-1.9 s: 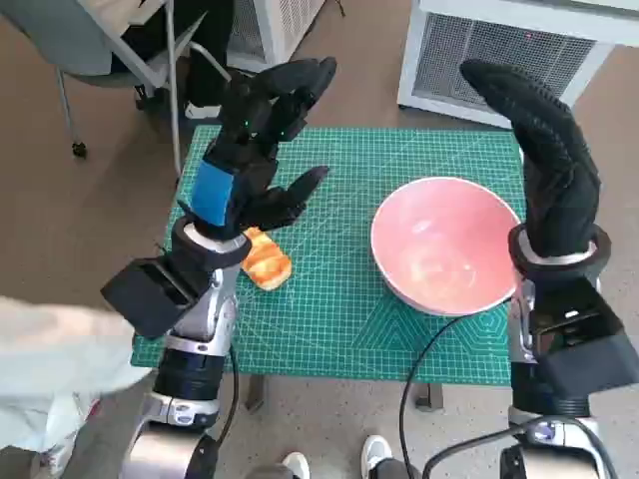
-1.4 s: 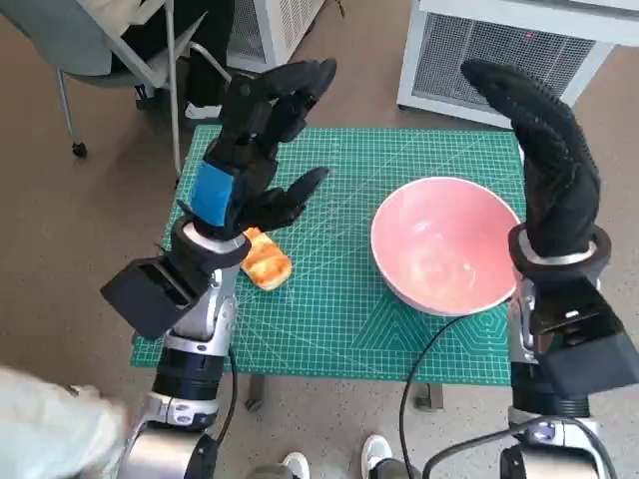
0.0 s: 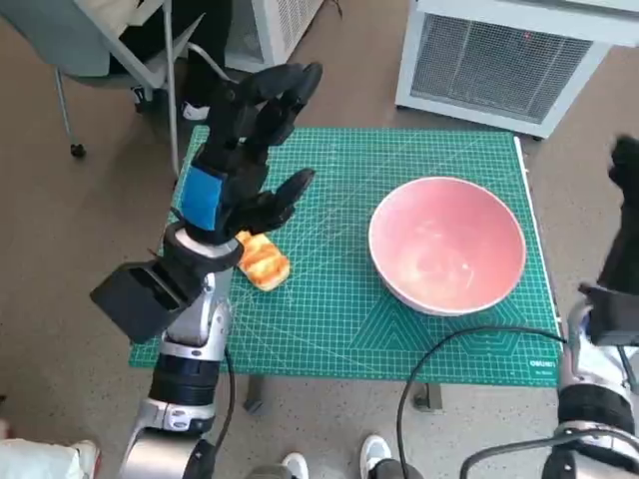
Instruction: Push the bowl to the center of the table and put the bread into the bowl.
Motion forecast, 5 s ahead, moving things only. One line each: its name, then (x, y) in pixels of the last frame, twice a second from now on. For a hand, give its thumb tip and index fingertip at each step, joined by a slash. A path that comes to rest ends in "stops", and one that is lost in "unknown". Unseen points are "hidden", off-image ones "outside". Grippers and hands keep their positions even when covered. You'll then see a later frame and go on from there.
pink bowl: (446, 246) (446, 246) (439, 241) (416, 234) (392, 230) (387, 229) stops
long bread roll: (257, 254) (257, 254) (257, 254) (257, 254) (257, 254) (257, 254) (257, 254) (257, 254) (257, 254) (257, 254) (254, 241)
left robot hand: (312, 173)/(318, 66) (307, 171)/(312, 64) (298, 171)/(301, 65) (284, 176)/(284, 71) (264, 187)/(262, 91) (240, 205)/(243, 119) (228, 227)/(249, 154) (227, 247)/(270, 190) (233, 256)/(284, 213) (238, 266)/(298, 235) (236, 255)/(293, 227)
right robot hand: (613, 174)/(621, 139) (597, 201)/(570, 179) (566, 200)/(525, 186) (534, 178)/(493, 168) (513, 151)/(471, 142) (520, 121)/(476, 110) (529, 118)/(474, 78) (540, 133)/(470, 54) (542, 147)/(473, 65) (544, 162)/(477, 77) (546, 168)/(482, 82)

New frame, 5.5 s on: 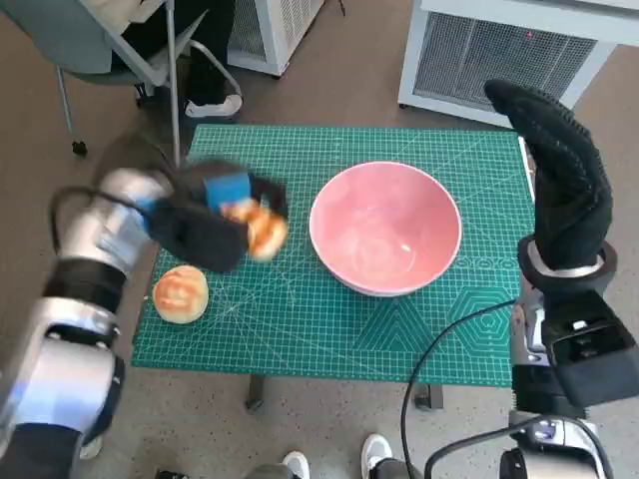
long bread roll: (251, 224) (301, 213) (351, 203) (381, 202) (381, 216) (381, 230) (384, 237) (392, 232) stops
round bread bun: (180, 294) hidden hidden hidden hidden hidden (180, 294) (180, 294) (180, 294) (180, 290) (190, 264)
left robot hand: (232, 239)/(283, 212) (283, 232)/(335, 204) (335, 224)/(388, 196) (348, 219)/(401, 185) (305, 216)/(356, 167) (262, 214)/(311, 150) (220, 231)/(268, 160) (180, 276)/(227, 210) (170, 309)/(215, 249) (179, 314)/(219, 270) (190, 289)/(226, 260)
right robot hand: (549, 172)/(488, 87) (551, 174)/(491, 89) (553, 175)/(493, 91) (555, 178)/(495, 93) (556, 181)/(498, 96) (558, 184)/(501, 100) (558, 186)/(502, 102) (556, 186)/(500, 103) (550, 185)/(492, 102) stops

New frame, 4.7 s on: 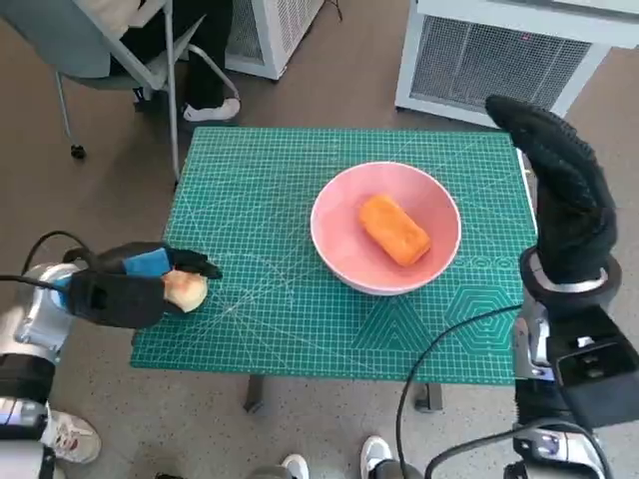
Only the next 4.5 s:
round bread bun: (181, 286) (205, 218) (278, 171) (375, 169) (376, 206) (361, 237) (356, 254) stops
left robot hand: (183, 311)/(220, 275) (204, 246)/(240, 211) (274, 200)/(312, 167) (367, 197)/(410, 176) (367, 229)/(414, 216) (381, 234)/(436, 187) (374, 192)/(407, 94) (348, 143)/(348, 7) (330, 157)/(346, 20) (323, 159)/(336, 15)
right robot hand: (549, 184)/(489, 102) (552, 179)/(490, 97) (551, 177)/(487, 94) (548, 177)/(482, 94) (553, 181)/(490, 99) (560, 182)/(500, 99) (564, 174)/(505, 88) (567, 160)/(506, 69) (569, 137)/(509, 40) (567, 125)/(506, 24)

